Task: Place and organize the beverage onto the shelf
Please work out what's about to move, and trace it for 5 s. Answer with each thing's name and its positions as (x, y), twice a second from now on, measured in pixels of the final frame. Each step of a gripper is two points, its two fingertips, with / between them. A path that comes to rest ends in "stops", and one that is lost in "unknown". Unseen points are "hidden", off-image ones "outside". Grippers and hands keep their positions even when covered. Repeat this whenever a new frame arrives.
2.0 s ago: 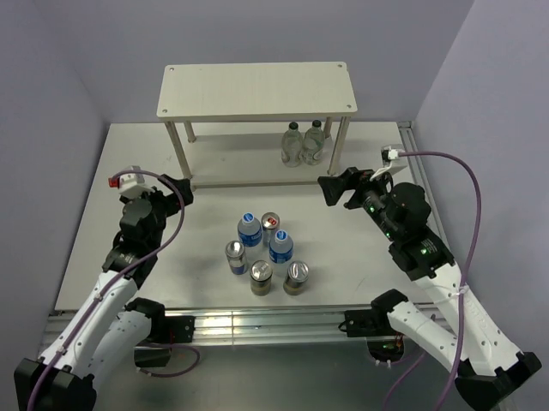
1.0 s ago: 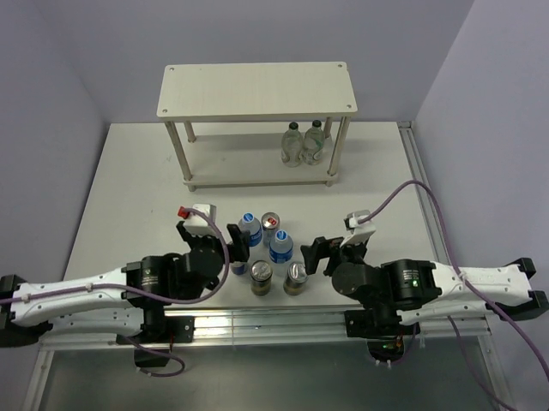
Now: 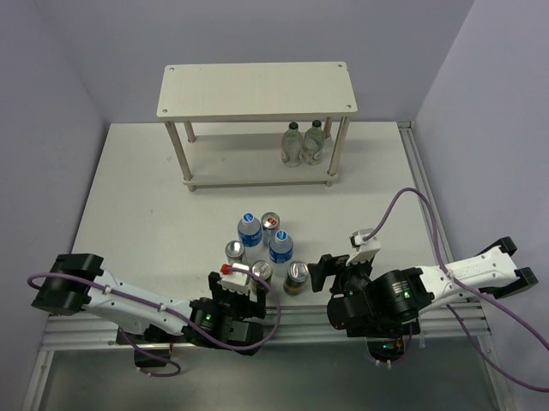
black can with yellow band: (261, 277) (261, 277) hidden hidden (190, 71) (191, 65) stops
robot's left gripper: (234, 280)/(265, 289) (249, 272)/(278, 281) (254, 265)/(273, 270) (256, 246)/(279, 251) (184, 102)/(210, 100) (179, 64)/(202, 64) (178, 63)/(207, 63) (169, 61)/(205, 61) (205, 155)/(243, 161) (219, 250)/(251, 256) (221, 266)/(252, 269)

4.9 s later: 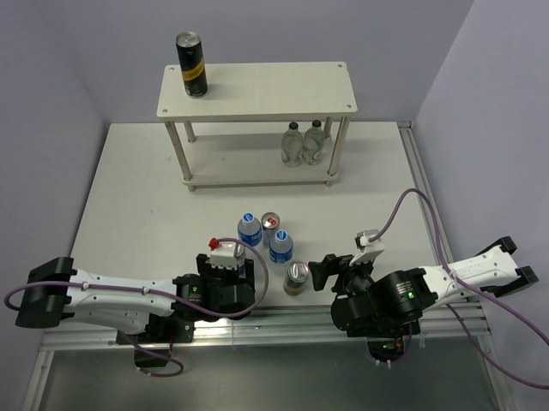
blue and silver Red Bull can: (236, 258) (234, 256) hidden hidden hidden hidden hidden hidden hidden (209, 149) (209, 149)
robot's left gripper: (220, 267)/(251, 270) (220, 254)/(249, 254) (228, 249)/(246, 250) (207, 224)/(225, 222) (198, 179)/(215, 176) (205, 155)/(221, 152) (205, 152)/(221, 150) (198, 151)/(225, 145) (196, 157)/(224, 151) (195, 170)/(227, 164) (196, 190)/(227, 187)
robot's right gripper: (310, 262)/(340, 257) (310, 262)/(340, 257) (309, 263)/(339, 257) (309, 263)/(339, 257) (308, 263)/(338, 257) (308, 264)/(338, 257) (307, 265)/(337, 258) (306, 265)/(337, 258) (304, 265)/(335, 257) (271, 261)/(302, 248) (262, 249)/(292, 238)

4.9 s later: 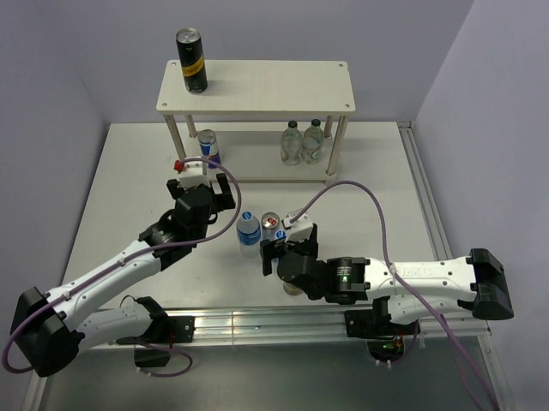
plastic bottle with blue label: (280, 253) (280, 253) (284, 244) (292, 203) (312, 112) (336, 61) (330, 63) (324, 64) (319, 64) stops
robot's left gripper: (196, 189)/(228, 186) (195, 193)/(227, 189) (197, 194)/(229, 191) (196, 193)/(228, 190) (197, 195)/(228, 192) (201, 196)/(232, 195) stops
robot's right gripper: (262, 249)/(292, 239) (263, 250)/(292, 241) (272, 245)/(290, 240) (279, 205)/(300, 200) (304, 97)/(332, 95) (331, 48)/(356, 52) (325, 57)/(347, 60) (317, 54)/(345, 58) (309, 49)/(340, 54) (299, 71)/(332, 75) (301, 89)/(334, 91)

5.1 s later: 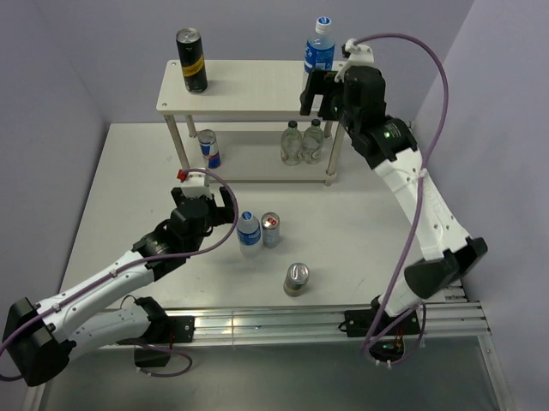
plastic bottle with blue label: (249, 234) (249, 234) (249, 234) (249, 233) hidden hidden hidden (266, 82) (270, 68) (271, 63) (278, 56)
robot's left gripper: (203, 199)/(234, 199) (221, 221)/(250, 228) (238, 242)/(266, 251) (241, 232)/(269, 239) (242, 224)/(261, 227) (232, 227)/(251, 232) (247, 137)/(270, 142) (258, 85)/(282, 92) (269, 63)/(292, 70) (266, 61)/(287, 67) (267, 46)/(294, 54)
robot's right gripper: (302, 96)/(336, 98) (320, 174)/(353, 171) (327, 195)/(359, 192) (331, 196)/(362, 192) (331, 197)/(361, 193) (331, 197)/(361, 193) (333, 198)/(364, 194) stops

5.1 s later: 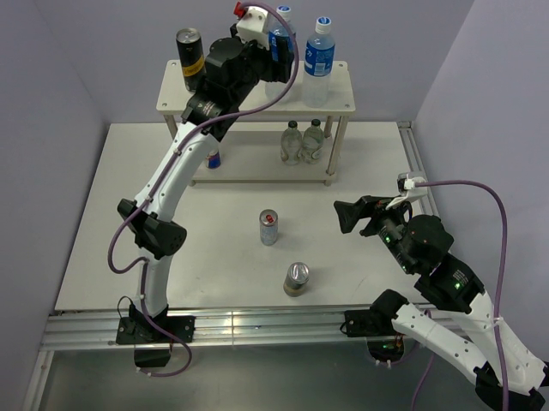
black can with yellow band: (296, 279) (296, 279) (296, 279) (296, 279) (296, 279) (296, 279) hidden hidden (228, 80) (223, 76) (224, 74)
robot's left gripper: (268, 46)/(294, 54) (265, 58)/(291, 66) (243, 82)/(279, 93) (265, 253)/(290, 277) (269, 276)/(293, 298) (287, 268)/(310, 287) (287, 254)/(303, 266) (223, 113)/(248, 116) (222, 81)/(244, 84) (211, 70)/(233, 73) (214, 73)/(236, 76)

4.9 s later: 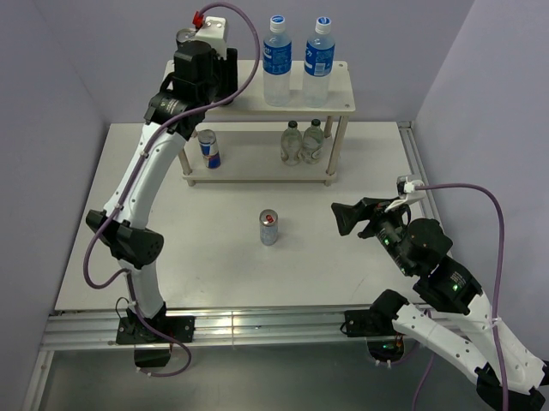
silver can with red tab: (269, 227) (269, 227) (269, 227) (269, 227) (269, 227) (269, 227) (269, 227) (260, 205) (250, 176) (241, 156) (232, 152)
robot's left gripper: (213, 72)/(235, 75) (215, 69)/(237, 71) (213, 70)/(241, 73) (197, 81)/(234, 85) (188, 160)/(224, 162) (196, 191)/(229, 192) (192, 198)/(224, 196) (188, 196)/(220, 194) (190, 200)/(221, 199) stops
robot's right gripper: (333, 203)/(362, 198) (332, 204)/(361, 199) (334, 204)/(362, 199) (334, 205)/(363, 199) (300, 219)/(326, 210) (266, 244)/(291, 235) (255, 229)/(281, 223) (250, 212)/(266, 208) (229, 151)/(247, 149) (232, 150)/(248, 147) (223, 147)/(240, 143)

